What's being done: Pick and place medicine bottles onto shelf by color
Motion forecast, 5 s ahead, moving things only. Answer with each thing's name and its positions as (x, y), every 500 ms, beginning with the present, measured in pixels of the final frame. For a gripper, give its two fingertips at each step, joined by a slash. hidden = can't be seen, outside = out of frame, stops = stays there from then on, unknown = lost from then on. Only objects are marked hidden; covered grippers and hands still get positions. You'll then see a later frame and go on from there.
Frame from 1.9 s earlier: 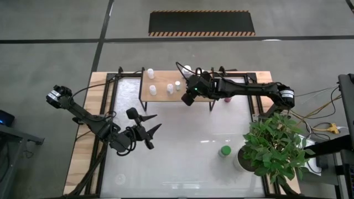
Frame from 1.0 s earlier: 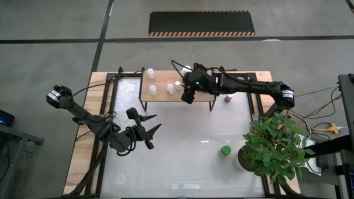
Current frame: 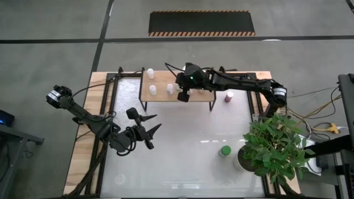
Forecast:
small white bottle with green label: (178, 86) (178, 86) (178, 86) (178, 86) (178, 86) (179, 86) (179, 88) hidden (182, 93) stops
robot's right gripper: (175, 82)/(175, 82) (176, 82)/(176, 82) (175, 81)/(175, 81) (175, 82)/(175, 82) (176, 82)/(176, 82) (176, 81)/(176, 81) (176, 84)/(176, 84) (177, 85)/(177, 85) (180, 83)/(180, 83) (185, 91)/(185, 91) (182, 92)/(182, 92)

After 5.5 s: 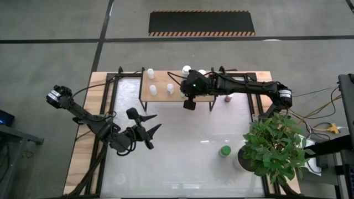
robot's right gripper: (181, 91)/(181, 91) (180, 90)/(180, 90) (179, 86)/(179, 86) (186, 83)/(186, 83) (216, 90)/(216, 90) (233, 91)/(233, 91) (233, 96)/(233, 96) (228, 97)/(235, 94) (226, 94)/(236, 91) (225, 94)/(233, 93) (225, 93)/(231, 91)

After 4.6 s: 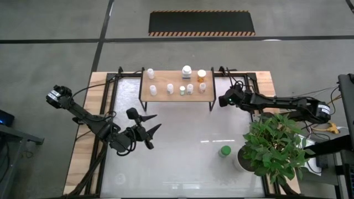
pink bottle with white cap: hidden hidden hidden (217, 70) (186, 73) (169, 74) (163, 74) stops
robot's left gripper: (157, 115)/(161, 123) (157, 115)/(161, 123) (157, 115)/(161, 123) (157, 114)/(160, 122) (154, 112)/(158, 120) (149, 111)/(154, 119) stops
robot's right gripper: (226, 94)/(232, 93) (225, 90)/(230, 89) (225, 76)/(231, 74) (214, 70)/(219, 66) (182, 74)/(186, 69) (163, 70)/(166, 65) (159, 73)/(162, 68) (159, 74)/(163, 67) (171, 80)/(175, 72) (197, 127)/(199, 118) (224, 152)/(222, 142)

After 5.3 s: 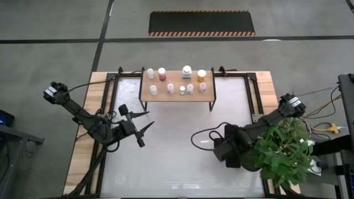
large bottle with green cap: hidden hidden hidden (191, 149) (175, 105) (173, 74) (174, 75) (176, 76) (179, 79) stops
robot's right gripper: (228, 155)/(227, 144) (226, 157)/(224, 145) (224, 155)/(223, 148) (203, 156)/(202, 148) (177, 109)/(178, 100) (175, 77)/(178, 70) (175, 76)/(178, 70) (178, 76)/(181, 70) (178, 78)/(182, 70) (177, 76)/(180, 68) (180, 85)/(182, 77)

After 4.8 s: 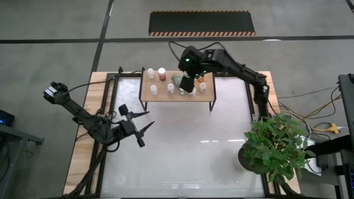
small white bottle with blue label: (170, 89) (170, 89) (170, 89) (170, 89) (170, 89) (170, 89) hidden hidden hidden (163, 87) (163, 87)
robot's left gripper: (150, 112)/(154, 120) (159, 95)/(162, 104) (170, 74)/(171, 83) (177, 76)/(175, 87) (180, 73)/(178, 85) (179, 74)/(177, 85) (182, 74)/(179, 85) (182, 74)/(180, 85) (177, 68)/(175, 80) (180, 73)/(178, 84) (180, 76)/(178, 86)
robot's right gripper: (182, 79)/(186, 71) (179, 88)/(180, 79) (182, 92)/(183, 84) (185, 87)/(186, 79) (186, 88)/(188, 81) (186, 89)/(188, 81) (187, 92)/(189, 85) stops

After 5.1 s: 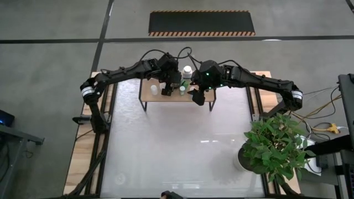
large bottle with green cap: (180, 81) (179, 81) (178, 75) (176, 73) (173, 76) (173, 76) (172, 78) stops
robot's left gripper: (180, 76)/(177, 86) (179, 77)/(177, 86) (179, 75)/(177, 83) (174, 67)/(174, 76) (170, 72)/(171, 81) (173, 73)/(175, 82) (173, 74)/(175, 83) (173, 76)/(174, 84) stops
robot's right gripper: (187, 92)/(189, 85) (187, 92)/(189, 85) (187, 92)/(189, 85) (182, 86)/(184, 78) (179, 80)/(182, 71) (175, 78)/(178, 70) (176, 76)/(177, 74) (176, 77)/(177, 76) (177, 79)/(180, 73) (177, 82)/(180, 77) (178, 82)/(181, 76)

